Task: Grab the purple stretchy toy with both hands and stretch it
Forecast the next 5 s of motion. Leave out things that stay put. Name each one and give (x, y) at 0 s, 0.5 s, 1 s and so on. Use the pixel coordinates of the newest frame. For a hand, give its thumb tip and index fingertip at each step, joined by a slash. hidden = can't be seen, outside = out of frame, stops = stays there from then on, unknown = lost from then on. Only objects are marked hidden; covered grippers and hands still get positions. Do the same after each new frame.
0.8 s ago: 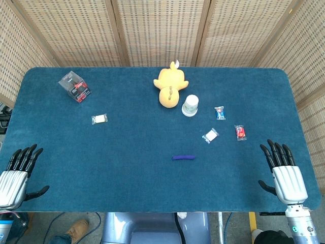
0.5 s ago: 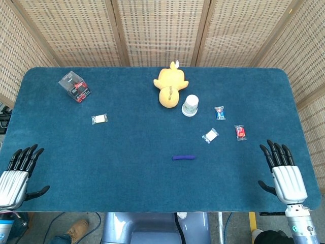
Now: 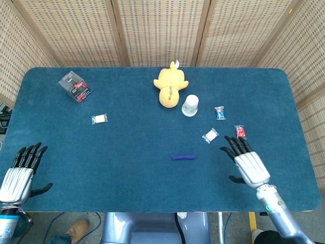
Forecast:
purple stretchy toy: (183, 158) (183, 158) (183, 158) (183, 158) (183, 158) (180, 158) (168, 148) (148, 142) (144, 141) (145, 143) (146, 144)
left robot hand: (52, 184)/(47, 147) (53, 180)/(47, 143) (53, 179)/(48, 142) (54, 179)/(48, 143) (54, 180)/(49, 143) (54, 179)/(49, 143) (62, 169)/(61, 133) (100, 151)/(109, 126) (126, 148)/(134, 132) (134, 149)/(140, 136) (140, 148)/(145, 139)
right robot hand: (229, 176)/(220, 148) (194, 165)/(188, 146) (183, 162)/(181, 151) (185, 161)/(183, 154) (186, 160)/(185, 155) (184, 160)/(183, 155) (171, 151)/(171, 146) (152, 145)/(151, 140) (147, 145)/(147, 140) (148, 146)/(147, 141) (149, 147)/(149, 142)

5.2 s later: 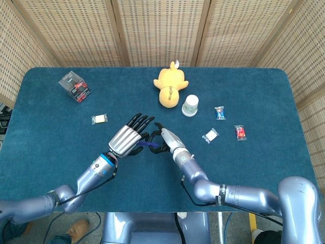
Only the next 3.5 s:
purple stretchy toy: (147, 144) (148, 143) (149, 143) (149, 144) (150, 143) (151, 140) (149, 133) (142, 124)
left robot hand: (143, 147)/(147, 140) (144, 145)/(146, 140) (144, 143)/(145, 141) (144, 143)/(145, 141) (145, 143)/(145, 140) (141, 137)/(142, 134) (129, 124)/(130, 121) (111, 106)/(110, 104)
right robot hand: (150, 147)/(150, 142) (151, 146)/(151, 142) (151, 146)/(151, 142) (152, 146)/(152, 143) (153, 146)/(153, 142) (157, 145)/(157, 141) (163, 143)/(163, 139) (168, 141)/(168, 138)

